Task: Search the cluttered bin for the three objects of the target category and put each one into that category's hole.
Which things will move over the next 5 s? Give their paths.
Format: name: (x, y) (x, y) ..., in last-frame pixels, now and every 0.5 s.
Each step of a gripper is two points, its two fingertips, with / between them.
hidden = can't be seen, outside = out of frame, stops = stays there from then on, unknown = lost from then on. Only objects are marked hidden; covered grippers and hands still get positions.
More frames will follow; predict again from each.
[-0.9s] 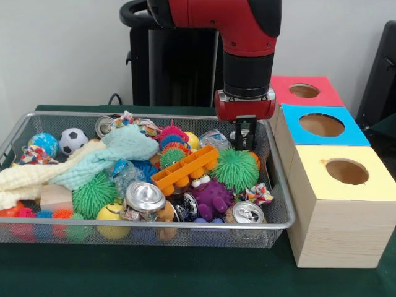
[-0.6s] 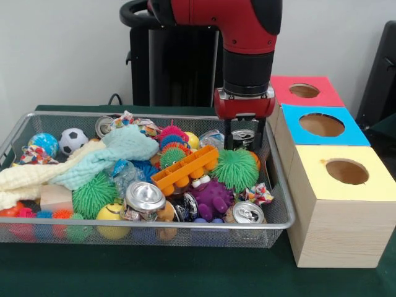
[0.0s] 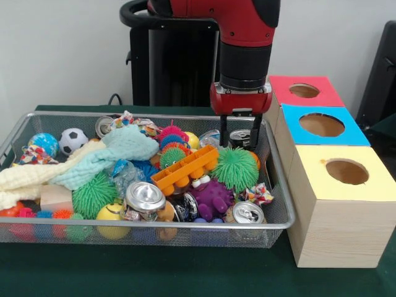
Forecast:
gripper: (246, 145)/(225, 146) (244, 142)/(223, 143) (227, 140)/(206, 141) (201, 137)/(180, 137) (205, 134)/(186, 134) (208, 131)/(189, 131) (209, 132)/(190, 131) (211, 133)/(191, 132) (216, 135)/(196, 135) (227, 138)/(208, 137) (227, 139)/(210, 138)

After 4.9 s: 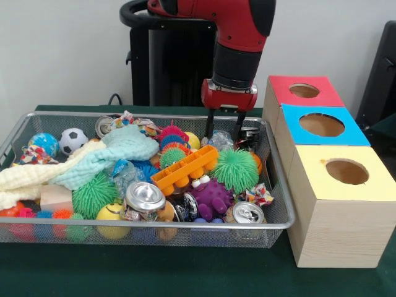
crushed clear plastic bottle: (220, 142) (220, 142) (220, 142) (219, 142) (218, 142) (218, 142) (220, 144) (219, 145) (219, 145) (219, 148) (219, 151)
gripper: (228, 138)/(209, 137) (226, 139)/(211, 138) (225, 138)/(211, 137) (224, 137)/(211, 136) (222, 136)/(210, 136) (224, 137)/(208, 135) (217, 136)/(217, 136) (219, 136)/(216, 135) (225, 138)/(206, 136) (226, 145)/(207, 143) (226, 154)/(207, 152)

